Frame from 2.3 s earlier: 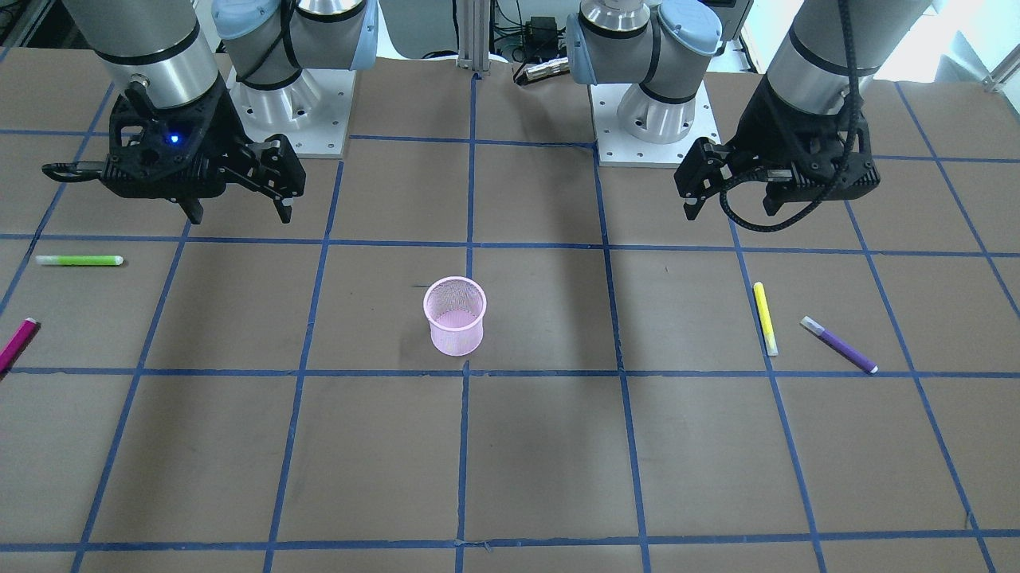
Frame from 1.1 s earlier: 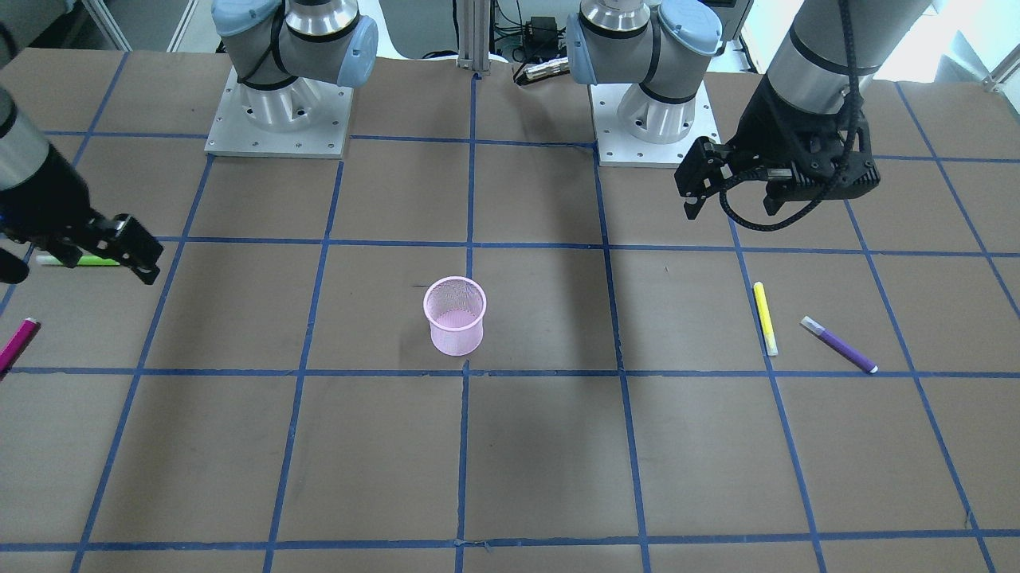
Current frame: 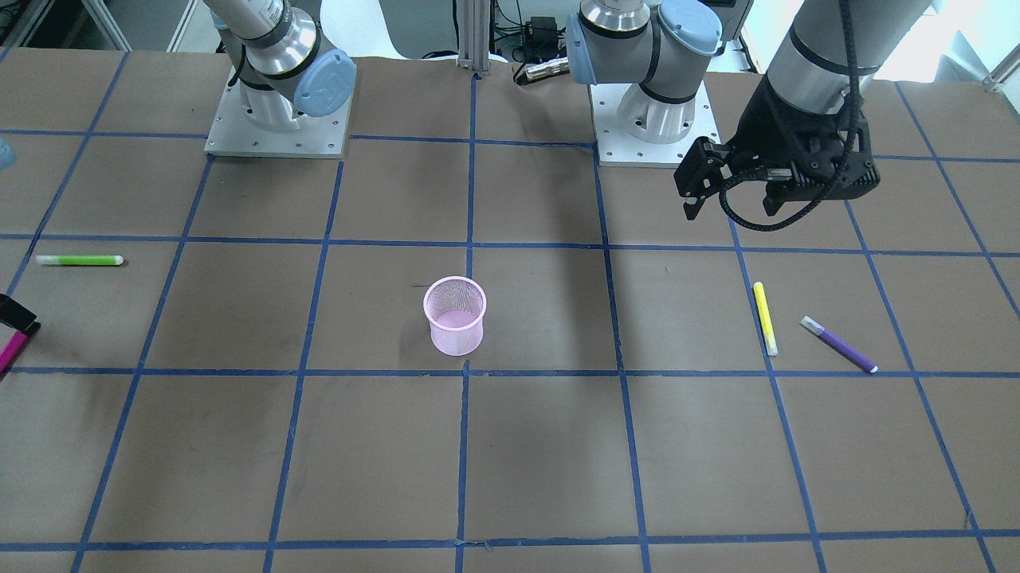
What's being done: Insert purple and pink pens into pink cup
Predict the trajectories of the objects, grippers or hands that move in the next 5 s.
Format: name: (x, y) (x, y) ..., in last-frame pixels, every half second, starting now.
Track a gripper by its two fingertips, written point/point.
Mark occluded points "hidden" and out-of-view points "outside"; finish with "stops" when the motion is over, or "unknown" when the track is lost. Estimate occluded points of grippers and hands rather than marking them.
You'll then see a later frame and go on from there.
pink pen: (11, 355) (11, 355) (11, 355) (11, 355) (16, 359) (36, 363) (161, 364) (333, 339) (449, 293) (464, 280) (461, 300)
purple pen: (838, 345) (838, 345) (838, 345) (838, 345) (838, 345) (838, 345) (838, 345) (838, 345) (859, 351) (885, 360) (864, 367)
robot's left gripper: (762, 212)/(690, 215) (789, 220)/(719, 227) (899, 260)/(845, 284) (927, 307)/(888, 338) (904, 324)/(871, 355) (890, 334)/(861, 363) (880, 343)/(855, 368) (871, 350)/(856, 366) (873, 358)/(867, 364) (919, 384)/(912, 390) (907, 397)/(898, 404)
robot's right gripper: (32, 329)/outside (37, 329)/outside (39, 329)/(13, 317) (40, 331)/(18, 321) (26, 325)/(17, 321) (74, 333)/(64, 330) (261, 331)/(252, 327) (439, 288)/(431, 283) (512, 240)/(506, 233) (509, 242)/(503, 234) (504, 263)/(499, 255)

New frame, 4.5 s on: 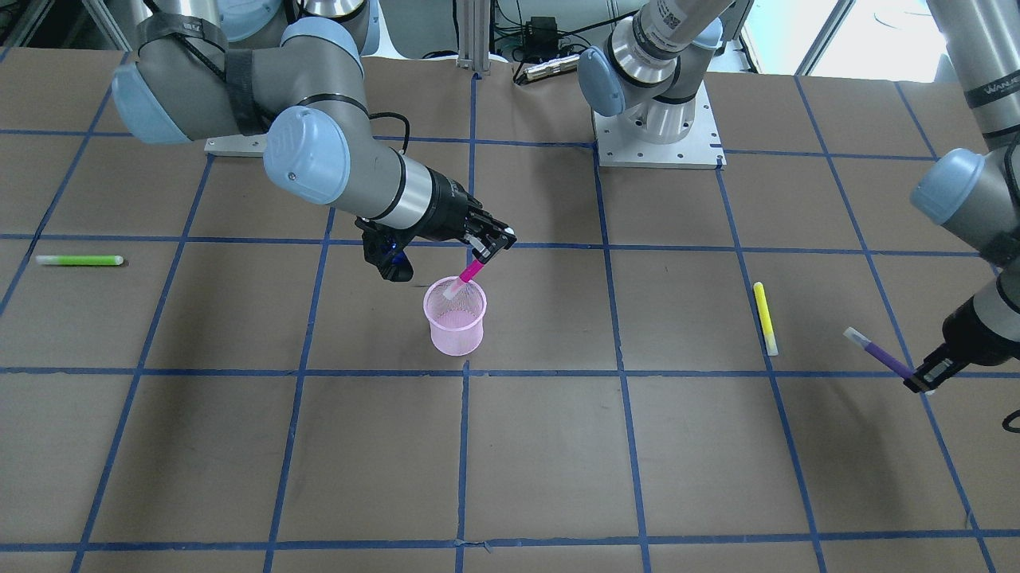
pink pen: (464, 279) (461, 299) stops
purple pen: (886, 360) (866, 367) (815, 375) (697, 382) (588, 369) (506, 337) (468, 321) (461, 317) stops
robot's left gripper: (916, 382)/(910, 388) (909, 398)/(901, 404) (858, 395)/(849, 402) (719, 405)/(709, 412) (573, 374)/(562, 381) (501, 343)/(491, 350) (487, 322)/(477, 328) (477, 320)/(467, 326) (478, 312)/(448, 330) (482, 297)/(423, 324) (507, 317)/(438, 325)
robot's right gripper: (509, 241)/(503, 233) (505, 263)/(499, 254) (483, 290)/(472, 271) (417, 335)/(394, 292) (253, 335)/(207, 293) (128, 285)/(57, 255) (189, 265)/(113, 246) (222, 266)/(147, 250) (218, 274)/(143, 258) stops

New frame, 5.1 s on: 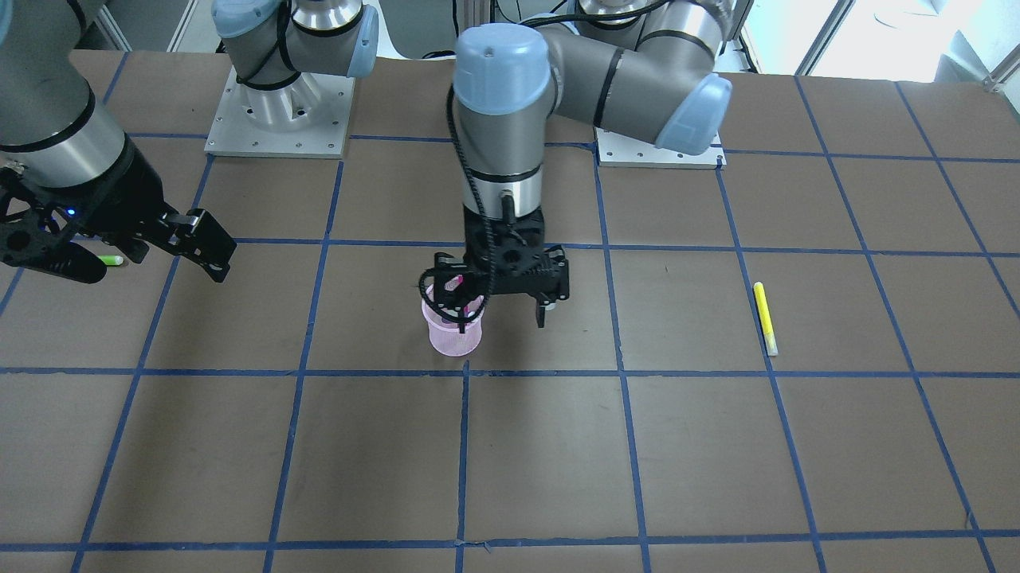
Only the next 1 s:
robot's left gripper: (532, 323)/(461, 328) (666, 309)/(595, 310) (747, 239)/(675, 239)
robot's right gripper: (221, 273)/(147, 256) (280, 237)/(201, 224) (273, 217)/(187, 213)

